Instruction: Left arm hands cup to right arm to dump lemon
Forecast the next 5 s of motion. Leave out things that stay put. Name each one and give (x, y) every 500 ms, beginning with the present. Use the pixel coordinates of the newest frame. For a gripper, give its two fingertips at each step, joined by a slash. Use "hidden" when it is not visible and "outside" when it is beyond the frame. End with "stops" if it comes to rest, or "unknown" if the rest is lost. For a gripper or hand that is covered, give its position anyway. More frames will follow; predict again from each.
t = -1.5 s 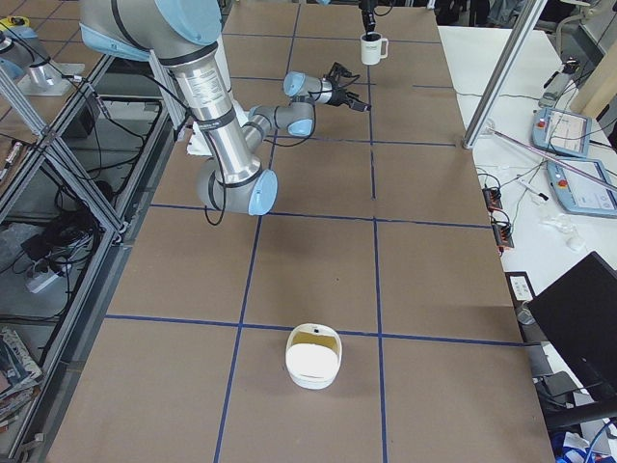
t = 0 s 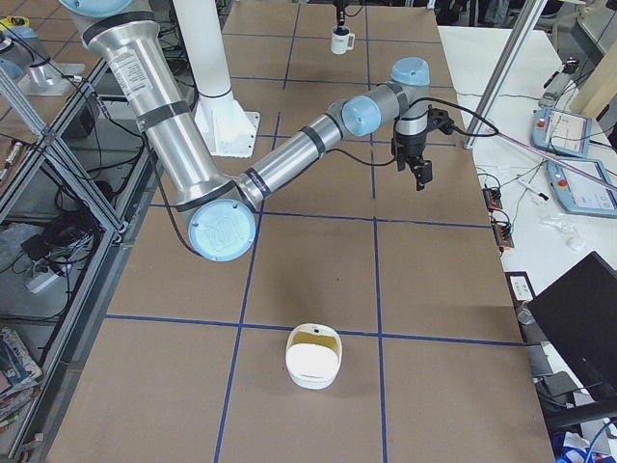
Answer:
white mug: (341, 41) (341, 45) (341, 50) stops
robot's left gripper: (339, 33)/(339, 33) (343, 40)/(343, 40) (340, 43)/(340, 44) (340, 42)/(340, 45) (348, 16)/(347, 26) outside outside outside stops
robot's right gripper: (401, 173)/(419, 191) (395, 192)/(409, 216) (386, 212)/(397, 238) (380, 222)/(390, 248) (377, 227)/(386, 254) (366, 243)/(373, 271) (352, 255)/(358, 284) (341, 264)/(345, 294) (327, 273)/(330, 304) (318, 283)/(322, 315) (311, 291)/(315, 323)

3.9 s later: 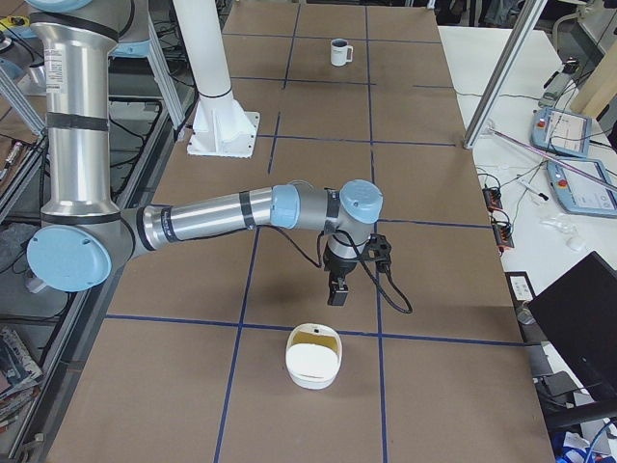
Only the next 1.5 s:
robot's right gripper: (328, 272)/(331, 303) (320, 281)/(323, 313) (311, 291)/(315, 323) (311, 292)/(315, 324)

